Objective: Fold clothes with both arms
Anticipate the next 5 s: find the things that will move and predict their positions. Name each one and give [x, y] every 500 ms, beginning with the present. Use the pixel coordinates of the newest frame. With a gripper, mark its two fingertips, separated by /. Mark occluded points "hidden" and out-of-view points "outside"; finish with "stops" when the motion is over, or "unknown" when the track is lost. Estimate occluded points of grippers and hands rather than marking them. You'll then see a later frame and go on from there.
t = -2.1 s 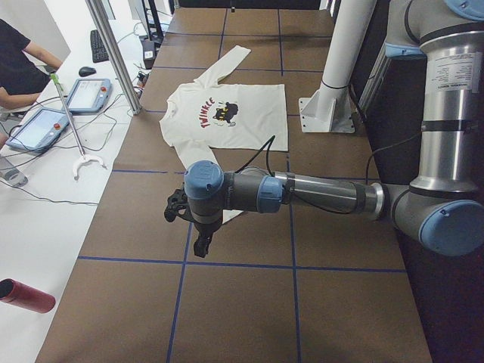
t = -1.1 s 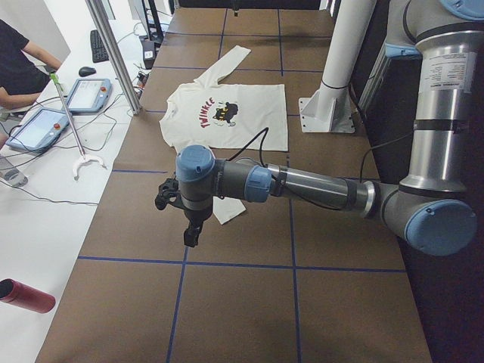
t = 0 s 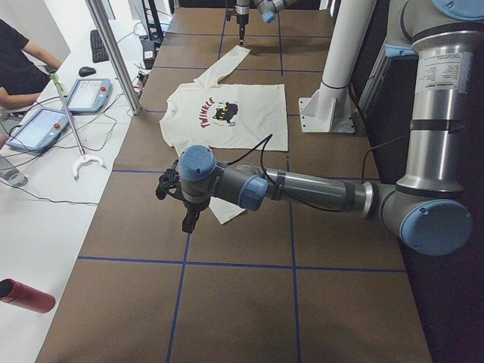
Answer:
robot's left gripper: [192, 228]/[202, 204] [192, 228]/[202, 204] [191, 228]/[202, 203] [191, 228]/[202, 203] [192, 228]/[202, 203] [191, 226]/[202, 202] [190, 224]/[201, 200] [189, 224]/[201, 200] [189, 222]/[201, 198] [203, 209]/[211, 187] [213, 219]/[217, 200]
robot's right gripper: [241, 45]/[241, 40] [237, 48]/[237, 42] [236, 48]/[237, 43] [237, 47]/[237, 46] [233, 47]/[233, 46] [222, 62]/[222, 62] [210, 84]/[210, 84] [212, 119]/[212, 119] [216, 129]/[216, 128] [211, 128]/[216, 124] [206, 87]/[213, 85]

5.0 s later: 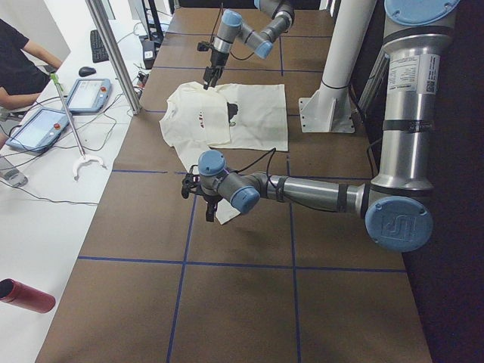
cream long-sleeved shirt: [220, 127] [220, 127] [220, 127] [220, 126] [220, 124] [221, 121] [222, 117] stops
robot's left gripper: [213, 218]/[217, 198] [218, 225]/[221, 209] [221, 226]/[224, 213] [223, 219]/[223, 219] [226, 187]/[226, 186] [222, 119]/[223, 118] [221, 77]/[221, 76] [229, 70]/[229, 70] [226, 71]/[224, 60] [223, 89]/[222, 76] [225, 106]/[225, 94]
robot's right gripper: [205, 91]/[212, 88] [211, 65]/[218, 65] [212, 64]/[219, 63] [213, 62]/[220, 61] [214, 58]/[221, 56] [219, 48]/[225, 43] [225, 35]/[228, 29] [227, 28]/[230, 23] [229, 31]/[232, 28] [242, 59]/[246, 55] [258, 76]/[263, 71]

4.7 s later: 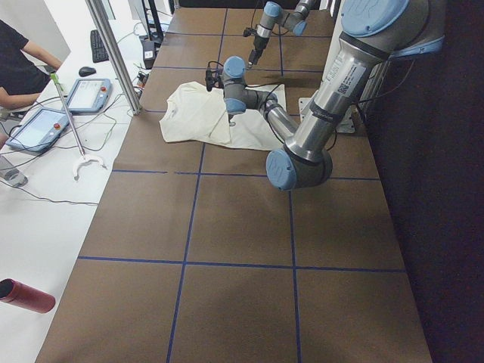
robot's left gripper: [225, 98]/[224, 85] [225, 109]/[224, 96] [225, 111]/[224, 98] [225, 112]/[224, 97] [225, 111]/[224, 97] [226, 110]/[224, 95] [236, 120]/[233, 106] [264, 140]/[260, 128] [280, 149]/[276, 139] [286, 150]/[282, 141] [286, 153]/[282, 145]
robot's right gripper: [248, 67]/[253, 64] [263, 79]/[268, 74] [273, 84]/[278, 79] [279, 88]/[284, 82] [283, 88]/[286, 85] [284, 87]/[284, 87] [281, 81]/[281, 81] stops

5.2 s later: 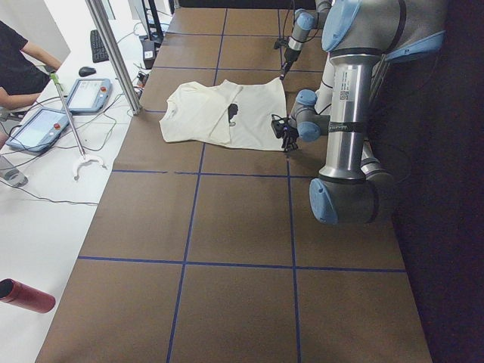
cream long-sleeved shirt: [225, 115] [227, 113] [230, 111] [232, 109] [222, 111] [212, 113] [210, 113] stops
robot's left gripper: [286, 153]/[283, 146] [285, 144]/[285, 144] [289, 127]/[289, 127] [292, 118]/[292, 118] [255, 115]/[255, 115] [211, 125]/[211, 125] [197, 133]/[197, 133] [190, 139]/[190, 139] [187, 144]/[187, 143] [183, 145]/[181, 137] [172, 138]/[170, 129]
robot's right gripper: [281, 80]/[281, 80] [281, 79]/[281, 79] [290, 75]/[290, 75] [290, 66]/[290, 66] [267, 68]/[267, 68] [228, 68]/[228, 68] [204, 72]/[204, 72] [190, 78]/[190, 78] [190, 81]/[190, 81] [190, 81]/[191, 81] [199, 76]/[203, 75]

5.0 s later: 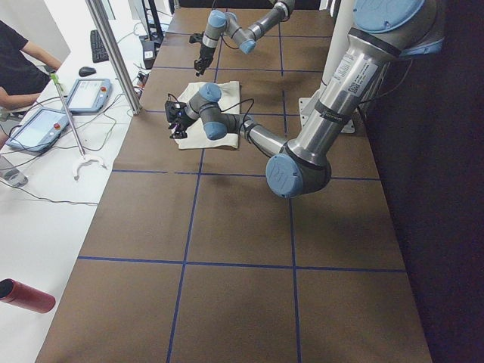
cream long-sleeved shirt: [207, 116] [207, 116] [207, 116] [207, 116] [208, 116] [231, 108] [257, 99] [260, 99] [261, 99] [262, 100] [257, 101]
robot's left gripper: [172, 139]/[170, 130] [171, 138]/[170, 130] [172, 141]/[170, 133] [172, 142]/[170, 133] [172, 142]/[170, 133] [173, 135]/[172, 126] [202, 122]/[200, 112] [233, 114]/[230, 103] [255, 128]/[250, 119] [256, 132]/[252, 124] [252, 132]/[251, 130]
robot's right gripper: [197, 77]/[201, 75] [220, 82]/[226, 79] [232, 82]/[238, 80] [235, 84]/[240, 82] [238, 83]/[239, 83] [261, 74]/[262, 74] [301, 71]/[301, 71] [285, 70]/[290, 67] [253, 67]/[262, 65] [248, 66]/[258, 65] [248, 67]/[257, 65]

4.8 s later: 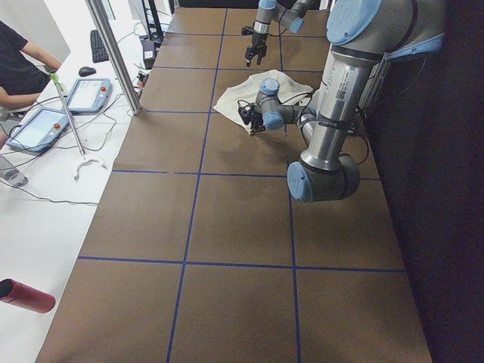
cream long-sleeved shirt: [262, 100] [249, 104] [237, 108] [225, 113] stops
robot's left gripper: [254, 133]/[251, 127] [241, 132]/[240, 131] [200, 121]/[200, 121] [181, 114]/[181, 113] [194, 115]/[192, 107] [195, 113]/[193, 104] [196, 113]/[193, 104] [196, 113]/[193, 104] [196, 113]/[193, 104] [196, 112]/[193, 103] [216, 113]/[213, 104]
robot's right gripper: [248, 67]/[257, 65] [247, 68]/[256, 66] [244, 71]/[253, 71] [244, 72]/[253, 73] [253, 84]/[262, 82] [259, 97]/[266, 94] [258, 98]/[266, 95] [261, 98]/[268, 95] [264, 99]/[268, 96] [268, 97]/[268, 97] [269, 93]/[269, 93]

